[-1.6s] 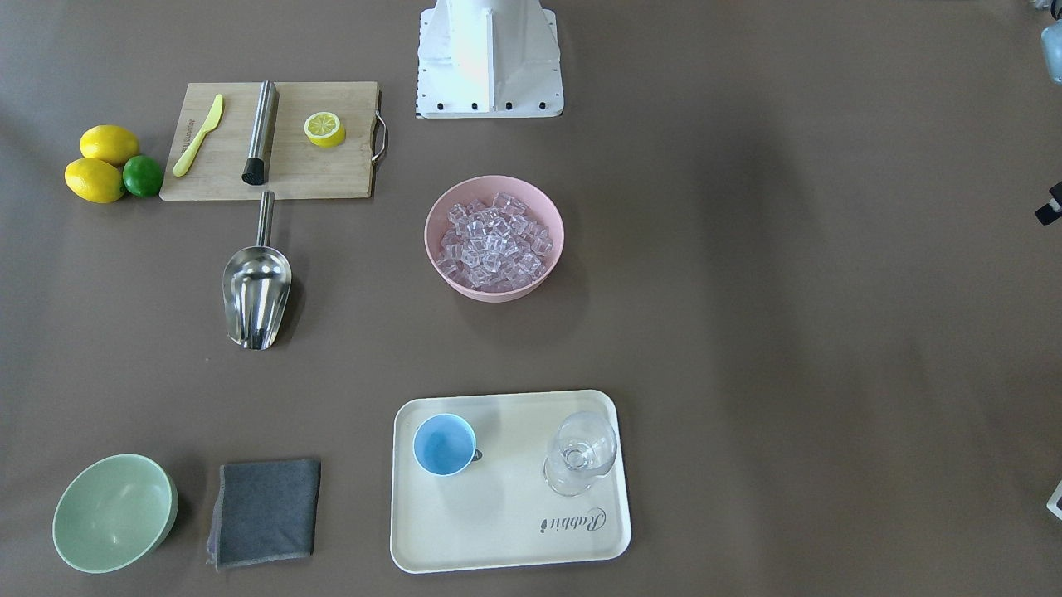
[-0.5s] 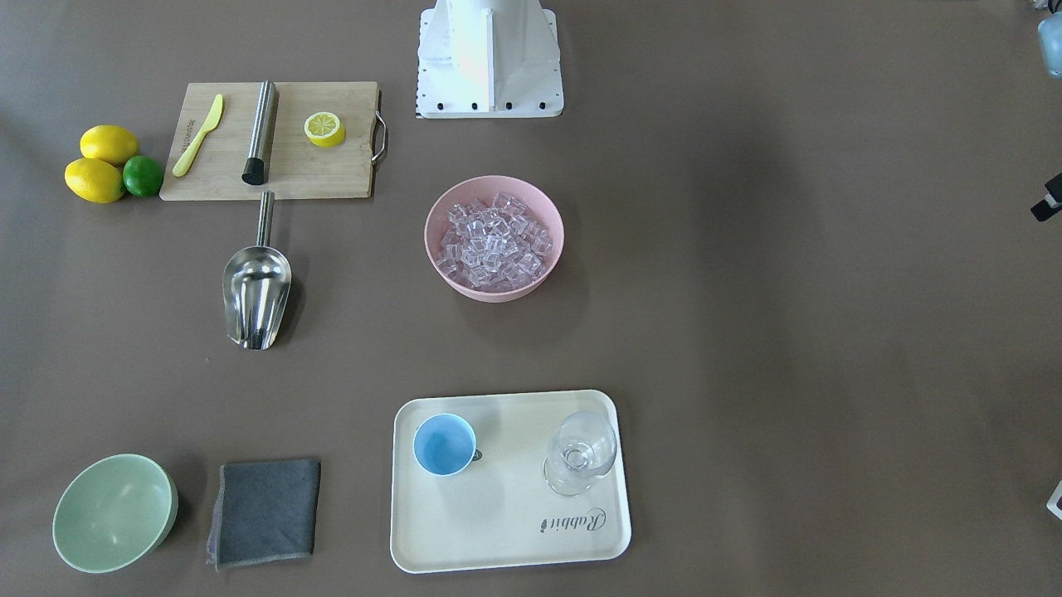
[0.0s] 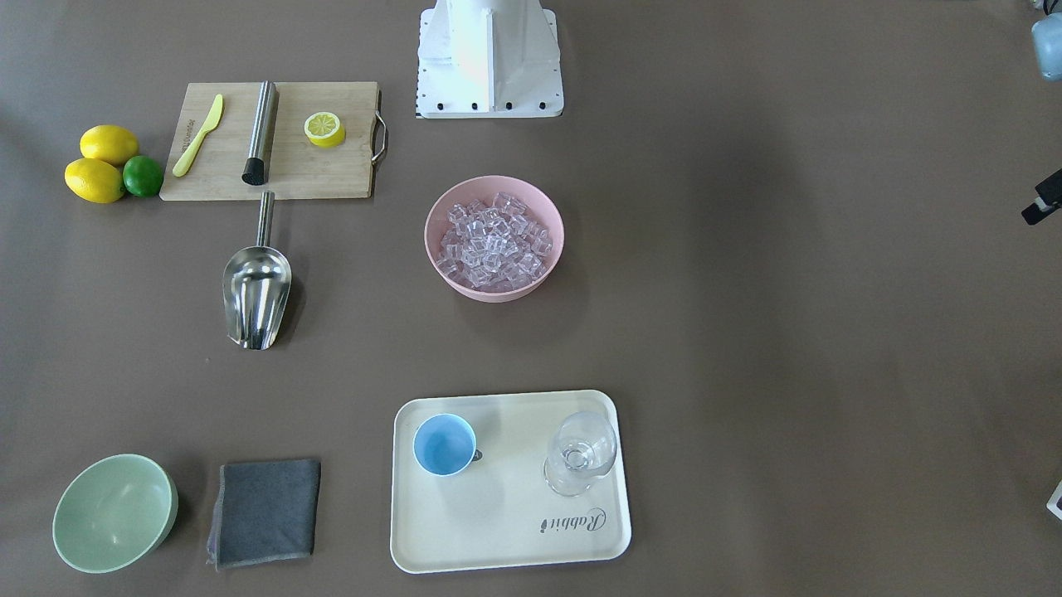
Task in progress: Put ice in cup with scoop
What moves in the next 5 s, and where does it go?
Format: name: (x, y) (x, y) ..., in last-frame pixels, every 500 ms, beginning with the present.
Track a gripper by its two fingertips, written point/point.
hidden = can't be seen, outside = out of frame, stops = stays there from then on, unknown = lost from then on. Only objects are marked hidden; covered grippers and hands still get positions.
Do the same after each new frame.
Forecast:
robot's left gripper: (1022, 228)/(964, 224) (895, 252)/(838, 228) (779, 256)/(733, 217) (726, 283)/(694, 235) (674, 296)/(660, 251) (641, 305)/(638, 259) (605, 307)/(604, 258) (574, 291)/(578, 243) (584, 288)/(588, 243) (584, 295)/(586, 250) (578, 292)/(578, 246)
robot's right gripper: outside outside outside outside (119, 212)/(54, 210) (221, 205)/(160, 203) (265, 208)/(207, 205) (292, 206)/(236, 204) (292, 205)/(241, 205) (293, 209)/(246, 210) (290, 211)/(251, 213)

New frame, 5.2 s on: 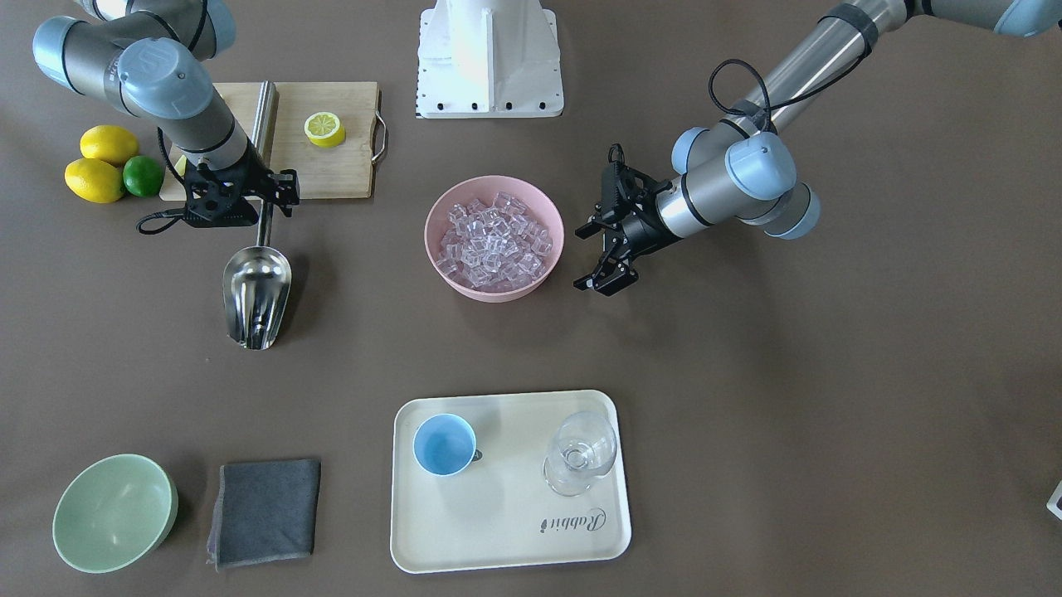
metal scoop: (257, 285) (257, 285) (257, 285) (257, 285) (258, 283) (251, 285) (234, 293) (216, 300) (236, 280) (291, 233) (344, 189)
robot's left gripper: (575, 291)/(575, 244) (567, 288)/(568, 242) (566, 288)/(567, 241) (565, 289)/(566, 242) (562, 289)/(560, 242) (558, 285)/(555, 237) (557, 284)/(555, 237) (565, 285)/(562, 239) (574, 292)/(571, 246) (578, 295)/(573, 249) (572, 293)/(565, 246)
robot's right gripper: (289, 212)/(253, 213) (287, 213)/(254, 214) (286, 214)/(255, 215) (287, 216)/(260, 216) (280, 216)/(267, 216) (258, 208)/(244, 209) (206, 219)/(191, 222) (175, 240)/(159, 247) (204, 213)/(191, 224) (249, 174)/(238, 186) (271, 122)/(261, 133)

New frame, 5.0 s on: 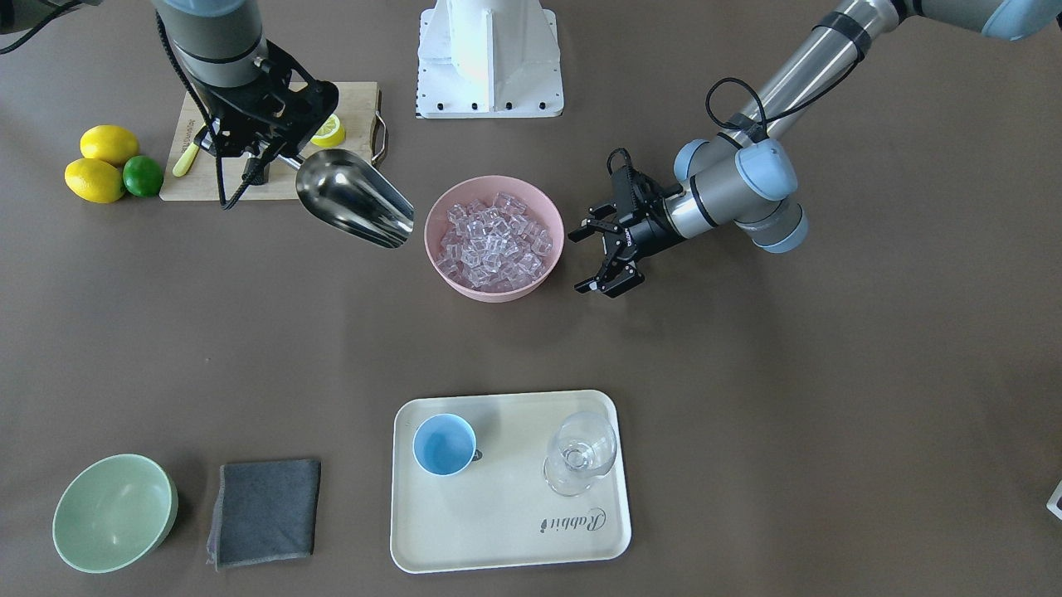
metal scoop: (342, 191) (360, 175) (378, 177) (396, 179) (411, 177) (424, 182) (432, 187) (436, 191) (445, 199) (457, 207) (470, 212)
few clear ice cubes: (484, 234) (484, 234) (484, 234) (484, 234) (484, 234) (484, 234) (483, 234) (484, 235) (491, 239) (499, 243) (507, 247)
robot's right gripper: (269, 126)/(259, 137) (289, 109)/(279, 120) (310, 110)/(300, 122) (325, 107)/(316, 118) (338, 108)/(329, 118) (352, 114)/(343, 124) (362, 117)/(353, 127) (374, 127)/(365, 137) (387, 138)/(378, 148) (397, 149)/(388, 159) (408, 156)/(400, 166)

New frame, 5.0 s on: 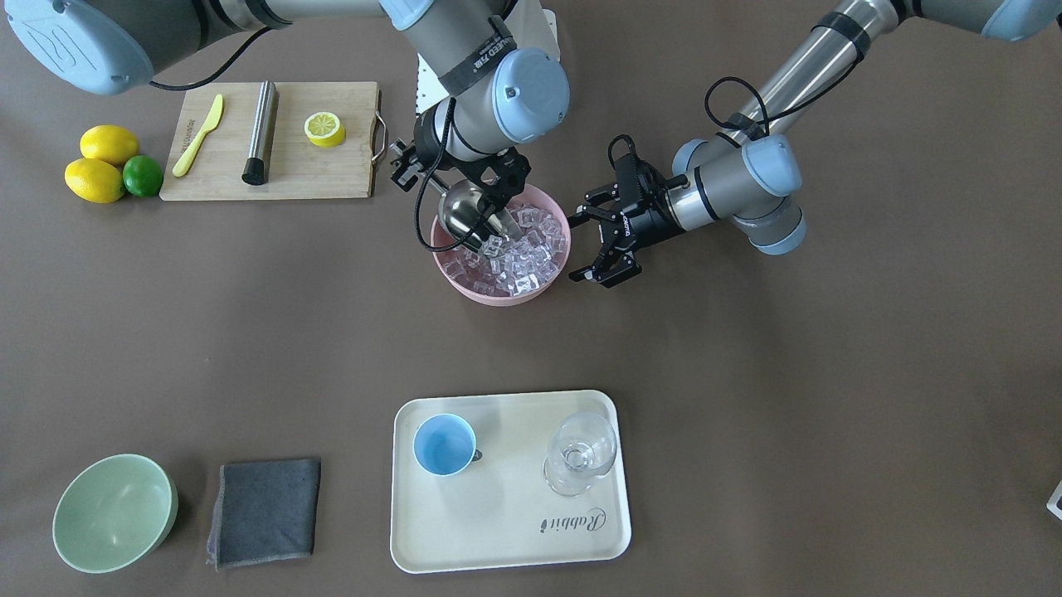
metal scoop: (470, 212) (471, 214) (473, 216) (475, 217) (476, 214) (478, 209) (480, 193) (482, 177) (484, 173) (486, 181) (450, 220)
few clear ice cubes: (506, 247) (511, 247) (515, 247) (520, 247) (521, 241) (523, 233) (526, 213) (529, 193) (518, 186) (491, 192) (448, 228)
robot's left gripper: (570, 284)/(563, 235) (573, 285)/(565, 237) (575, 286)/(567, 237) (575, 286)/(567, 237) (577, 286)/(569, 237) (578, 286)/(571, 237) (580, 287)/(573, 238) (580, 287)/(573, 238) (591, 289)/(583, 239) (624, 294)/(614, 242) (632, 296)/(621, 243)
robot's right gripper: (407, 155)/(399, 165) (406, 162)/(399, 173) (402, 163)/(395, 173) (400, 177)/(394, 188) (396, 177)/(391, 188) (398, 180)/(393, 191) (398, 168)/(394, 179) (401, 166)/(397, 177) (413, 168)/(409, 179) (411, 176)/(405, 188) (384, 193)/(377, 205)

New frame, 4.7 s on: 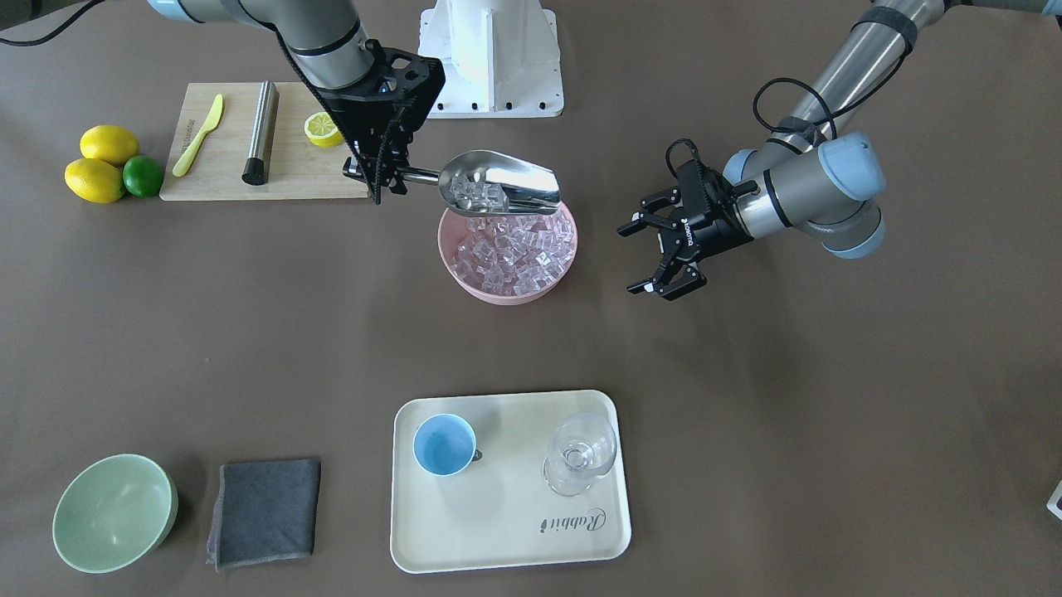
metal scoop: (486, 184) (429, 240) (372, 297) (339, 340) (356, 354) (372, 367) (383, 371) (389, 372) (393, 373) (393, 373) (376, 362)
few clear ice cubes: (481, 194) (429, 249) (376, 303) (345, 345) (361, 359) (376, 372) (388, 376) (396, 382) (403, 388) (421, 416) (435, 433)
robot's left gripper: (630, 295)/(619, 242) (639, 299)/(627, 246) (703, 301)/(680, 246) (858, 284)/(811, 240) (1018, 249)/(957, 231) outside/(1027, 216) stops
robot's right gripper: (406, 182)/(400, 193) (364, 205)/(356, 217) (305, 251)/(293, 261) (296, 270)/(282, 280) (318, 281)/(303, 290) (332, 276)/(318, 285) (335, 274)/(320, 282) (339, 267)/(323, 276) stops

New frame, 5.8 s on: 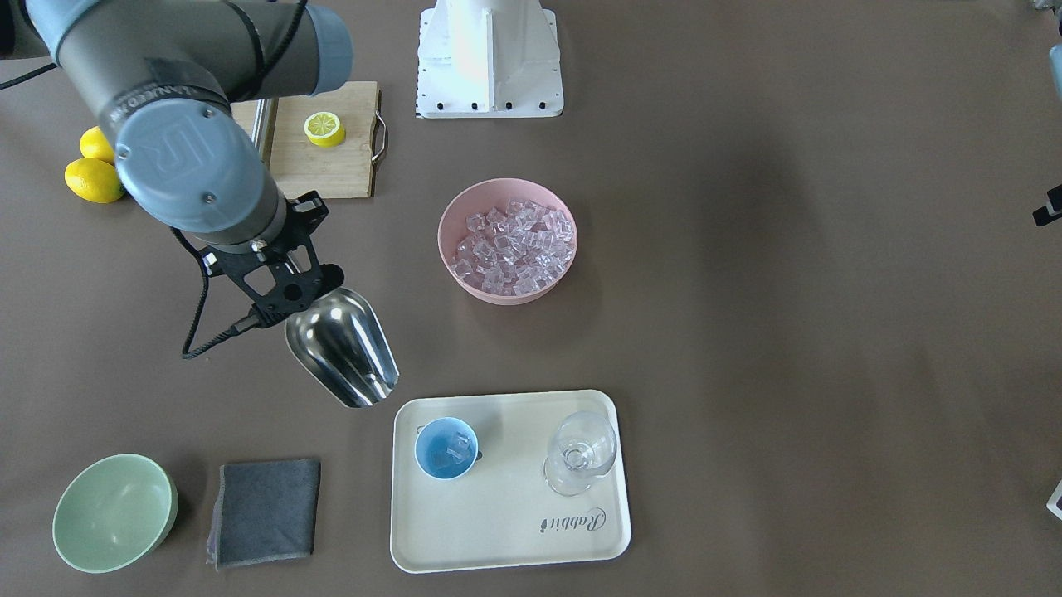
metal scoop: (334, 335) (267, 316) (201, 296) (198, 291) (238, 295) (255, 282) (264, 275) stops
robot's right gripper: (296, 245)/(281, 253) (204, 193)/(187, 199) (193, 195)/(176, 196) (256, 222)/(242, 222) (275, 214)/(262, 214) (283, 208)/(271, 209) (287, 207)/(274, 207) (290, 207)/(277, 207) (313, 196)/(259, 199) (299, 196)/(243, 199) (223, 202)/(161, 209)

